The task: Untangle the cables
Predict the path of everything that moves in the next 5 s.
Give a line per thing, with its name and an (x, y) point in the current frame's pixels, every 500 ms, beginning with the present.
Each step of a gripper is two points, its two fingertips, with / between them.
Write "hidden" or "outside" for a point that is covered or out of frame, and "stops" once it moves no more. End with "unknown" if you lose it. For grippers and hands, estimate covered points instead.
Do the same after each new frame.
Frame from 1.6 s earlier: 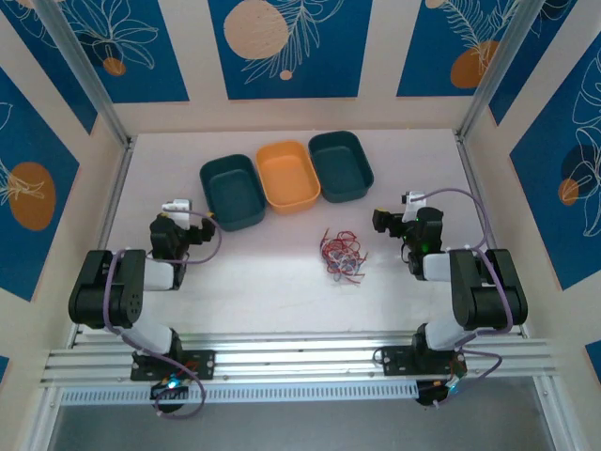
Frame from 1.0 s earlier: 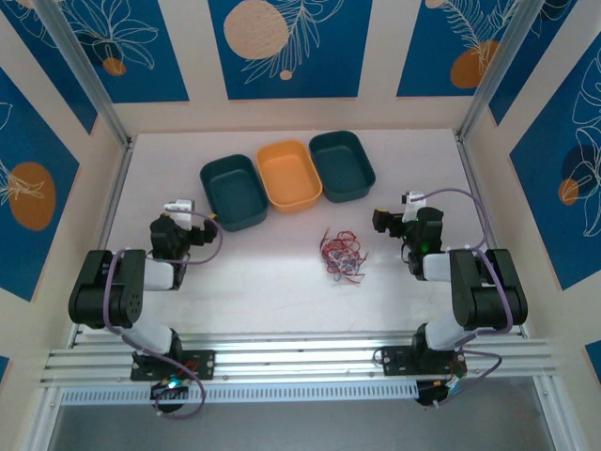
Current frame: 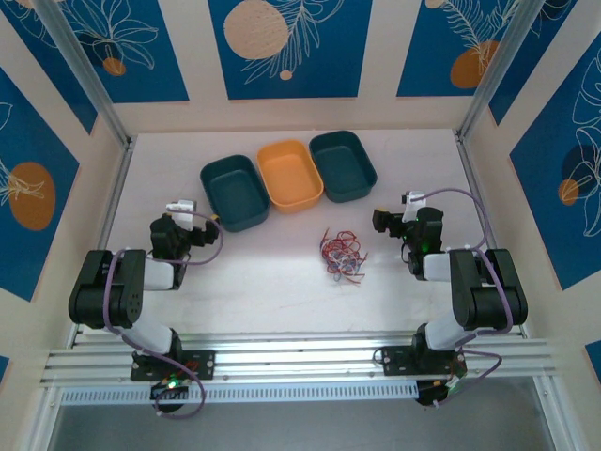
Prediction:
red cable: (346, 256) (346, 256) (346, 256) (346, 256) (346, 256) (346, 254) (344, 247) (337, 232) (343, 208) (350, 184) (354, 162)
red cable: (339, 250) (339, 250) (339, 250) (339, 250) (339, 250) (339, 250) (335, 246) (324, 237) (317, 241) (309, 246) (303, 249)
red cable: (342, 256) (342, 256) (342, 256) (342, 256) (342, 256) (342, 256) (341, 253) (336, 245) (331, 249) (325, 253) (321, 256)
blue and white cable bundle: (345, 263) (345, 263) (345, 263) (345, 263) (345, 263) (345, 263) (342, 258) (335, 245) (331, 248) (327, 251) (324, 253)
robot's left gripper: (183, 213)/(213, 217) (172, 207)/(205, 209) (206, 209)/(236, 208) (277, 228)/(304, 230) (308, 220)/(324, 222) (320, 228)/(328, 229) (314, 237)/(314, 237) (295, 243)/(295, 243) (283, 250)/(283, 250) (280, 250)/(283, 250) (267, 243)/(288, 243)
robot's right gripper: (381, 210)/(411, 209) (388, 201)/(420, 202) (386, 210)/(415, 218) (367, 237)/(386, 249) (358, 243)/(371, 253) (355, 248)/(358, 250) (356, 238)/(356, 238) (352, 216)/(352, 216) (354, 194)/(354, 194) (365, 169)/(365, 169) (375, 142)/(375, 142)

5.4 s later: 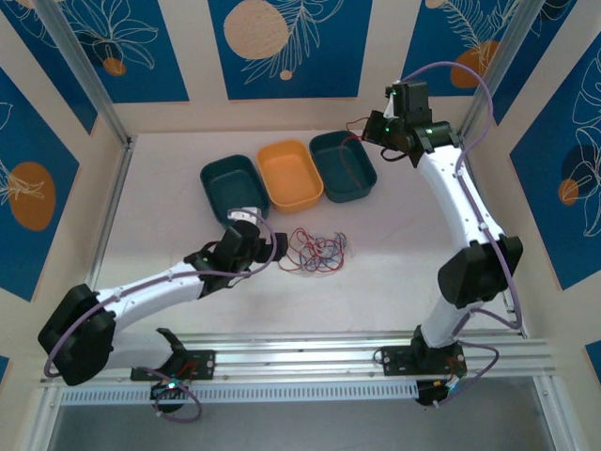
red cable: (352, 148) (338, 150) (339, 162) (343, 167) stops
robot's right gripper: (371, 129)/(371, 129) (353, 128)/(353, 129) (352, 142)/(353, 142) (361, 166)/(362, 166) (361, 166)/(361, 166) (362, 170)/(362, 170) (358, 177)/(360, 177) (357, 169)/(370, 171) (354, 164)/(370, 166) (339, 170)/(352, 171) (361, 171)/(362, 171)

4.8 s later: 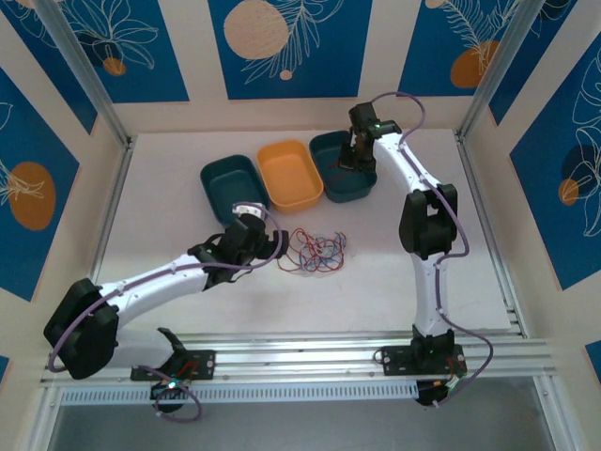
robot's right gripper: (349, 168)/(349, 168) (367, 179)/(367, 179) (350, 180)/(351, 180) (350, 179)/(351, 179) (359, 177)/(359, 177) (363, 177)/(363, 177) (363, 177)/(364, 178) (365, 175)/(366, 176) (363, 175)/(363, 175) (354, 181)/(354, 181) (345, 177)/(357, 176)

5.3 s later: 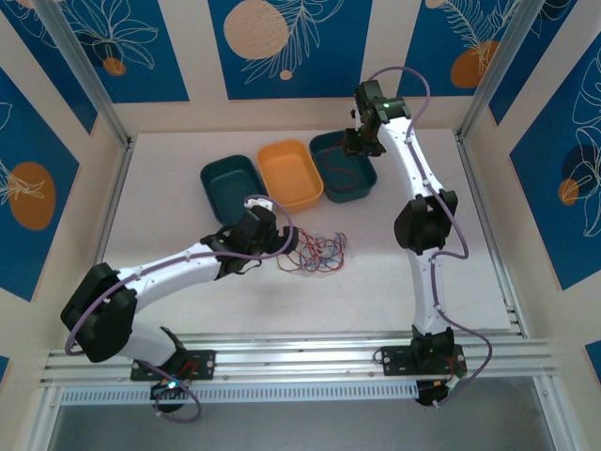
red cable: (302, 250) (302, 250) (302, 250) (302, 250) (302, 250) (301, 250) (294, 218) (298, 201) (296, 200) (301, 200) (328, 180)
red cable: (321, 256) (321, 256) (321, 256) (321, 256) (321, 256) (321, 256) (302, 241) (308, 230) (300, 234) (301, 237) (303, 251)
blue and white cable bundle: (324, 253) (324, 253) (324, 253) (324, 253) (324, 253) (324, 253) (301, 238) (305, 226) (297, 230) (298, 235) (300, 249)
robot's left gripper: (259, 231)/(291, 233) (260, 228)/(292, 231) (253, 227)/(285, 226) (229, 238)/(259, 230) (230, 240)/(260, 232) (233, 239)/(263, 231) (237, 235)/(267, 229) (246, 224)/(274, 225) (272, 214)/(294, 223) (286, 227)/(293, 230) (281, 252)/(285, 252)
robot's right gripper: (351, 154)/(365, 154) (353, 154)/(366, 155) (329, 200)/(342, 200) (295, 229)/(304, 227) (303, 233)/(311, 231) (304, 235)/(304, 235) (303, 204)/(304, 204) (309, 183)/(309, 183) (307, 180)/(307, 180) (309, 178)/(310, 178) (345, 168)/(345, 168)

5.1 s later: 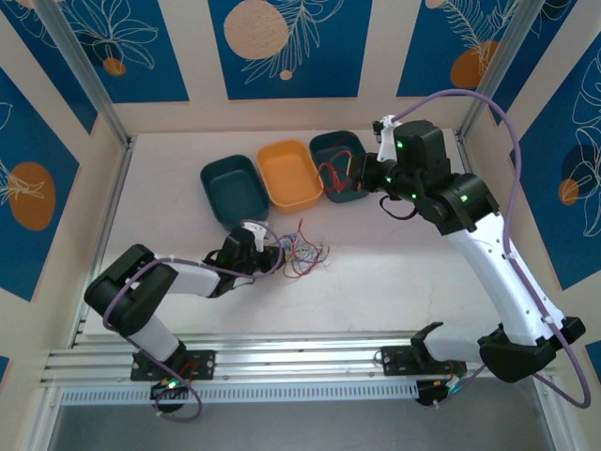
red cable: (334, 175) (342, 166) (349, 158) (347, 157) (344, 161) (346, 169) (347, 171) (345, 171) stops
robot's left gripper: (281, 253)/(286, 253) (273, 247)/(293, 249) (262, 238)/(288, 242) (249, 231)/(276, 235) (242, 232)/(270, 237) (241, 234)/(270, 238) stops
robot's right gripper: (352, 164)/(352, 164) (363, 158)/(363, 158) (366, 141)/(367, 141) (357, 129)/(358, 129) (355, 147)/(355, 148) (355, 169)/(355, 169) (349, 167)/(358, 168) (352, 151)/(365, 153) (345, 187)/(356, 188) (348, 183)/(348, 182) (348, 181)/(348, 181)

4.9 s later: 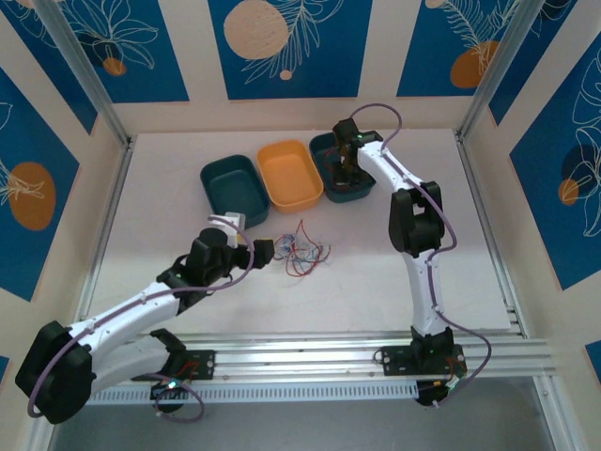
red cable: (303, 255) (303, 255) (303, 255) (303, 255) (303, 255) (301, 256) (306, 240) (309, 226) (327, 208) (328, 206) (330, 204)
blue and white cable bundle: (300, 252) (300, 252) (300, 252) (300, 252) (300, 252) (299, 253) (300, 247) (301, 241) (317, 241) (322, 241) (326, 240)
robot's left gripper: (241, 238)/(270, 241) (240, 237)/(270, 241) (248, 231)/(277, 232) (255, 245)/(280, 241) (264, 246)/(282, 241) (268, 244)/(279, 241) (270, 248)/(276, 246) (270, 249)/(276, 248) (272, 249)/(274, 249) (271, 244)/(286, 243) (298, 241)/(318, 242)
robot's right gripper: (349, 184)/(349, 184) (345, 169)/(349, 168) (331, 181)/(346, 181) (309, 222)/(325, 224) (299, 229)/(311, 230) (305, 229)/(305, 229) (320, 212)/(320, 212) (328, 198)/(328, 198) (341, 184)/(341, 184) (343, 174)/(344, 174) (337, 177)/(337, 177)

